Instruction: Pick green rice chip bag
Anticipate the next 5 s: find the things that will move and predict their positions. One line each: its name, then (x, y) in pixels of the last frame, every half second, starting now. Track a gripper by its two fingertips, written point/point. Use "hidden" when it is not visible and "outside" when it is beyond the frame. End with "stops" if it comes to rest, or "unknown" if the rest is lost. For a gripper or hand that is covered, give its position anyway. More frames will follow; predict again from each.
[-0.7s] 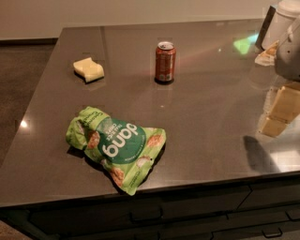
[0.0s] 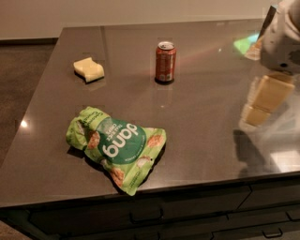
green rice chip bag: (117, 146) (117, 146) (117, 146) (117, 146) (117, 146) (117, 146) (117, 146) (116, 146) (118, 137) (123, 121) (127, 97)
robot gripper: (247, 129)/(245, 114) (208, 118)/(207, 103) (176, 121)/(176, 106) (149, 131)/(152, 115) (127, 143)/(132, 124) (117, 151)/(124, 129) (107, 159)/(116, 134) (101, 162)/(110, 139) (106, 149)/(112, 132) (113, 130)/(118, 116) (121, 107)/(124, 93)

